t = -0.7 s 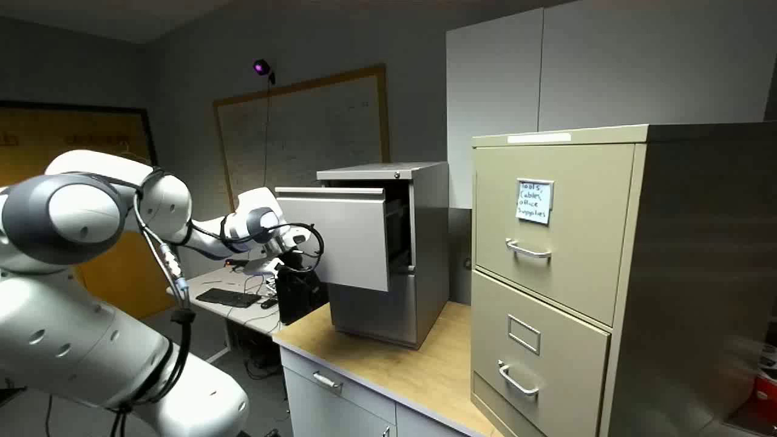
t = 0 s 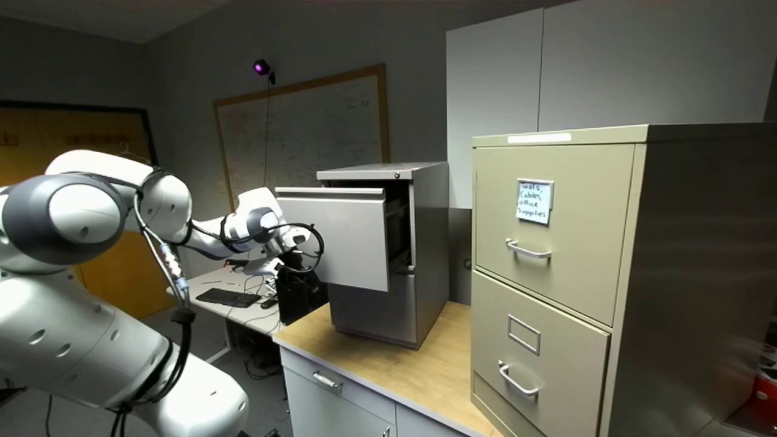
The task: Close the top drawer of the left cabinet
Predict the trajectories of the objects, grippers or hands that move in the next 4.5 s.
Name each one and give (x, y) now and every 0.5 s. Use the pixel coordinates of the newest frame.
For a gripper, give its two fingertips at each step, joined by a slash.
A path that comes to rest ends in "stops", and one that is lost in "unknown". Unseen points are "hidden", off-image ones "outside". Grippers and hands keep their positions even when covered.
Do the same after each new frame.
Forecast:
gray metal drawer: (342, 237) (342, 237) (342, 237) (342, 237) (343, 236) (343, 236) (347, 233) (354, 229) (361, 226) (365, 225)
gripper: (317, 296)/(299, 296) (320, 286)/(302, 287) (316, 260)/(303, 262) (302, 223)/(300, 223) (297, 192)/(297, 192) (300, 195)/(300, 195) (306, 192)/(306, 192) (317, 190)/(317, 190) (327, 188)/(326, 188) (334, 186)/(334, 186)

